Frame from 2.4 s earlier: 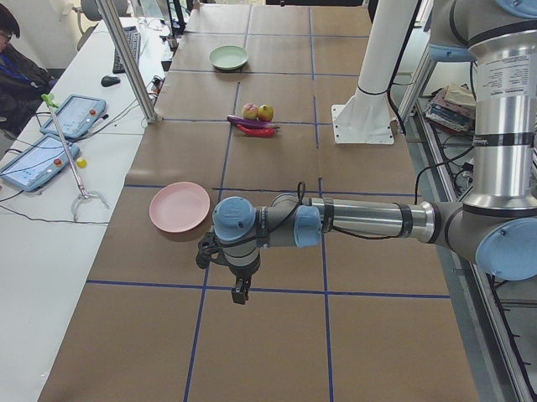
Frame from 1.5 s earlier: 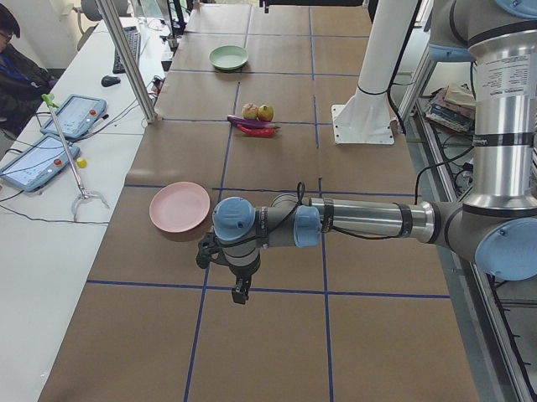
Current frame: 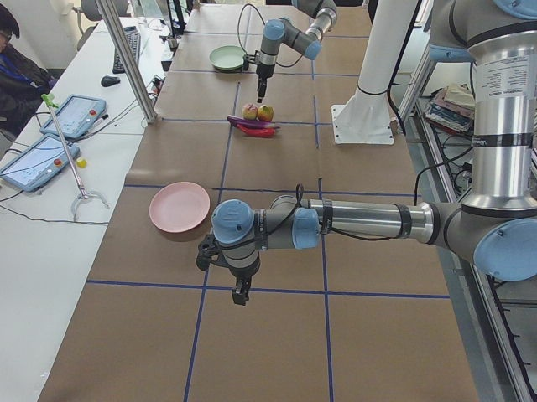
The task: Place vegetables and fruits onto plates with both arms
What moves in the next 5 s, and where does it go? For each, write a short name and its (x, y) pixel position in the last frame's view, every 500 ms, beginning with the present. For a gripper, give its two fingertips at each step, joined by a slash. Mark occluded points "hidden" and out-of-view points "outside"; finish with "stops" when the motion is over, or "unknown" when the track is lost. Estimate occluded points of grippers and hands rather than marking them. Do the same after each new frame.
red-yellow pomegranate: (265, 113) (265, 113) (264, 105) (262, 95) (251, 78) (234, 57) (230, 52) (233, 54) hidden hidden (233, 54)
robot's right gripper: (259, 114)/(259, 102) (261, 120)/(262, 107) (263, 120)/(263, 108) (261, 101)/(261, 90) (239, 70)/(238, 61) (229, 55)/(226, 48) (232, 55)/(229, 49) (230, 54)/(227, 47) (229, 70)/(229, 62) (240, 102)/(242, 92) (245, 114)/(246, 102)

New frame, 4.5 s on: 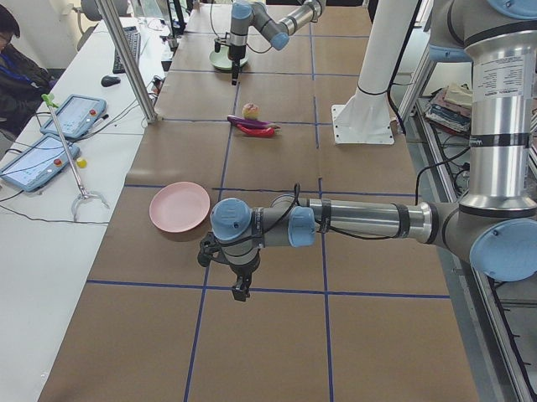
pale pink peach: (250, 111) (250, 111) (251, 111) (252, 111) (245, 98) (234, 79) (223, 61) stops
robot's left gripper: (246, 295)/(255, 266) (247, 295)/(256, 265) (247, 295)/(256, 266) (247, 295)/(256, 265) (247, 295)/(256, 265) (247, 295)/(256, 265) (248, 293)/(257, 264) (248, 292)/(257, 264) (247, 292)/(257, 263) (241, 285)/(252, 257) (211, 256)/(225, 231)
robot's right gripper: (240, 102)/(241, 91) (245, 114)/(246, 102) (249, 119)/(250, 106) (251, 119)/(251, 106) (246, 111)/(247, 101) (226, 79)/(225, 70) (222, 58)/(219, 51) (224, 60)/(219, 52) (223, 57)/(219, 49) (222, 29)/(221, 22) (249, 13)/(249, 6)

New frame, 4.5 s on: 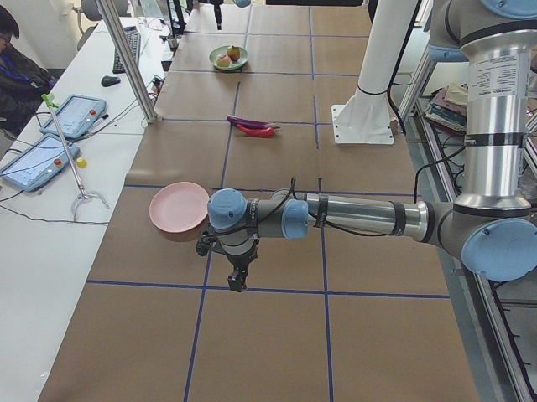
purple eggplant: (252, 123) (252, 123) (252, 123) (252, 123) (252, 123) (252, 123) (252, 123) (247, 123) (228, 121) (211, 139) (194, 172)
robot's left gripper: (241, 285)/(252, 257) (211, 257)/(226, 232) (210, 207)/(221, 185) (241, 154)/(248, 136) (257, 129)/(259, 116) (259, 127)/(259, 118) (260, 129)/(261, 120) (260, 128)/(261, 122) (247, 119)/(247, 116) (210, 145)/(211, 141) (185, 191)/(186, 187)
robot's right gripper: (222, 29)/(220, 23) (248, 13)/(248, 7) (268, 8)/(268, 2) stops

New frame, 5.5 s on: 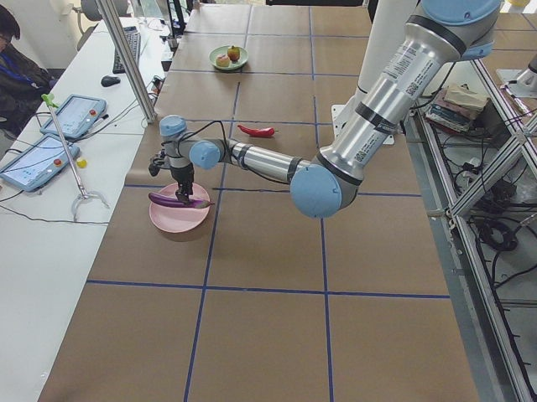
red chili pepper: (257, 131) (257, 131) (257, 131) (257, 131) (257, 131) (245, 134) (228, 141) (199, 172) (181, 192) hidden hidden
robot's left gripper: (188, 204)/(192, 194) (196, 179)/(201, 162) (239, 143)/(240, 129) (267, 138)/(267, 126) (272, 138)/(272, 129) (267, 135)/(267, 131) (245, 144)/(245, 140) (208, 177)/(210, 173) (197, 201)/(199, 196) (188, 208)/(197, 190) (200, 236)/(211, 213)

